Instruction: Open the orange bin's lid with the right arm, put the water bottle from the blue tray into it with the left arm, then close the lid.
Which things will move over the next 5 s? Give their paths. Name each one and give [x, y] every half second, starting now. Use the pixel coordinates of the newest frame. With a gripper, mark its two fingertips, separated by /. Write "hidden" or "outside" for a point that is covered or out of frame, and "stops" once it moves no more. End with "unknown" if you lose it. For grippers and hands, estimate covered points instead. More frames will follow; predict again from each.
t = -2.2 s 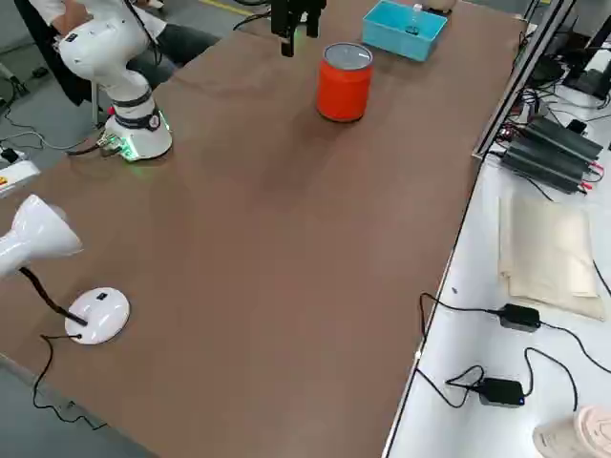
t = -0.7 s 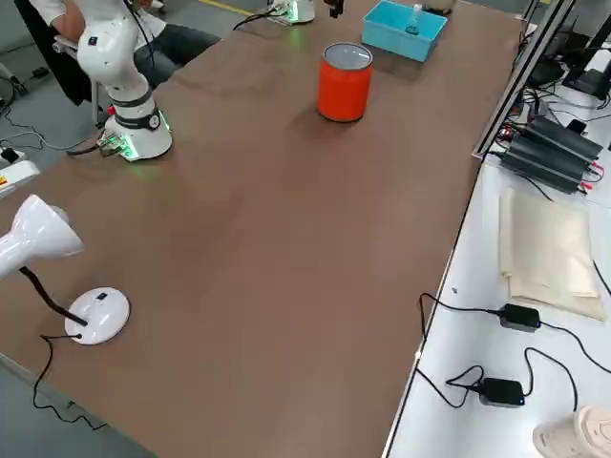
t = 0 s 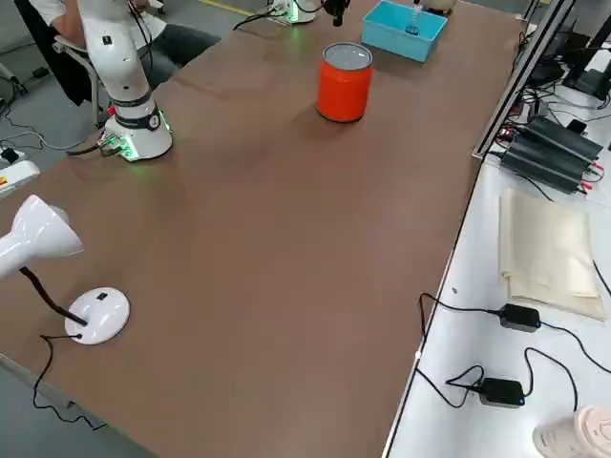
small clear water bottle: [413, 26] [413, 26] [415, 25] [421, 24] [424, 12] [419, 7] [408, 6] [397, 5] [381, 15] [362, 27] [344, 40]
robot's left gripper: [419, 6]/outside [417, 17]/[421, 11] [419, 16]/[421, 13] [426, 11]/[427, 8] outside outside outside outside outside outside [359, 17]/[359, 15]
robot's right gripper: [337, 26]/[339, 25] [343, 34]/[344, 34] [351, 41]/[351, 40] [356, 52]/[357, 51] [359, 53]/[360, 53] [359, 48]/[359, 48] [362, 36]/[363, 36] [363, 28]/[363, 28] [362, 36]/[362, 36] [361, 41]/[362, 41] [360, 42]/[360, 42]

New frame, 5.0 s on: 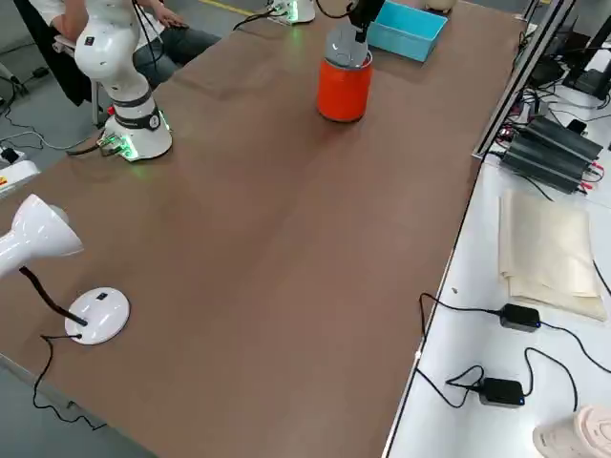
robot's left gripper: [359, 17]/[359, 15] [367, 12]/[365, 8] outside outside outside outside stops
robot's right gripper: [360, 42]/[360, 42] [360, 41]/[361, 40] [355, 25]/[355, 24] [346, 28]/[346, 27] [351, 39]/[351, 39] [352, 49]/[352, 49] [352, 55]/[352, 55] [352, 56]/[352, 56] [352, 56]/[352, 56] [349, 49]/[349, 49] [345, 28]/[345, 28]

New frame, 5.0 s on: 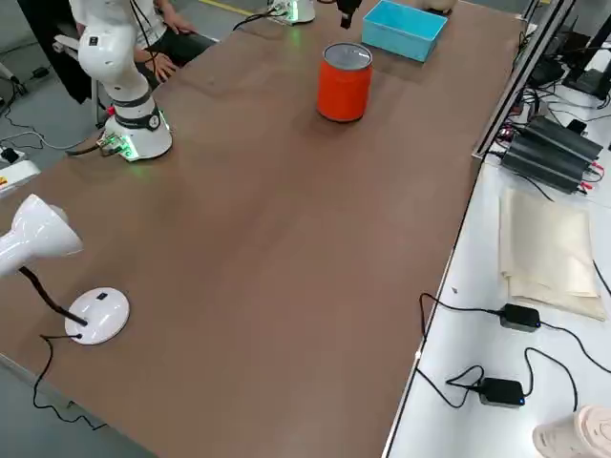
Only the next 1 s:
robot's right gripper: [345, 28]/[345, 28] [327, 39]/[327, 39] [300, 55]/[302, 53]

